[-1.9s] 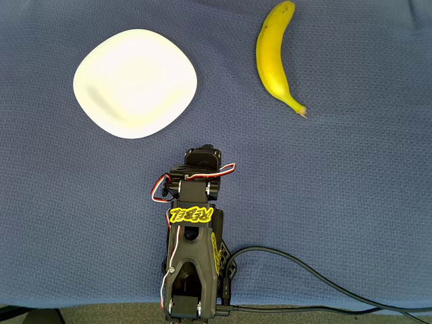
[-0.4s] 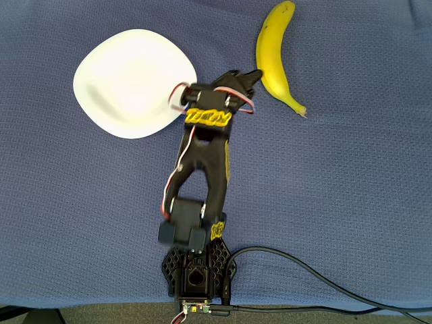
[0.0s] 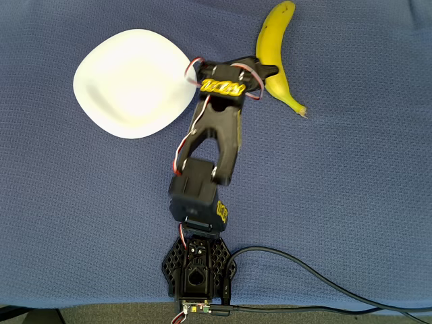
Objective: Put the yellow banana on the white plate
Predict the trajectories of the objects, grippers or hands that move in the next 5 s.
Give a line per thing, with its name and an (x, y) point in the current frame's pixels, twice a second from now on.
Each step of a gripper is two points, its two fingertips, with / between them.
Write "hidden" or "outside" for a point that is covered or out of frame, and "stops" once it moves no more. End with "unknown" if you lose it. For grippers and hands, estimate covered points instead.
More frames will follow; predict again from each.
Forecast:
black robot gripper: (233, 78)/(277, 70) (250, 73)/(299, 74) (258, 70)/(308, 74) (255, 68)/(305, 70) (246, 66)/(293, 65) (242, 65)/(290, 60) (250, 64)/(297, 60) (256, 63)/(298, 60) (261, 64)/(289, 61) (260, 65)/(284, 62) (259, 66)/(283, 63)

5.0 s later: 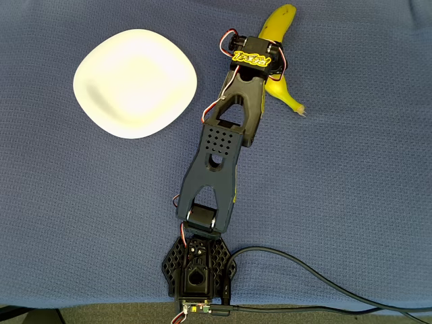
yellow banana: (273, 59) (259, 65) (245, 71) (222, 80) (200, 75) (166, 88) (153, 90) (139, 84) (131, 74) (131, 74) (133, 78)
black robot gripper: (260, 65)/(283, 63) (245, 70)/(269, 65) (230, 75)/(255, 68) (207, 82)/(232, 74) (185, 81)/(210, 69) (154, 99)/(174, 81) (143, 102)/(160, 83) (134, 98)/(148, 77) (130, 89)/(142, 68) (130, 89)/(142, 68) (132, 92)/(144, 72)

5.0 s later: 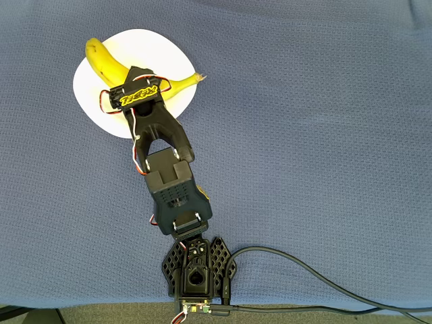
black robot gripper: (132, 92)/(144, 72) (134, 93)/(148, 72) (134, 97)/(153, 73) (129, 97)/(148, 73) (123, 98)/(144, 74) (126, 103)/(143, 79) (148, 113)/(157, 96) (177, 127)/(178, 117) (185, 140)/(187, 131) (193, 152)/(195, 144) (199, 163)/(201, 155)

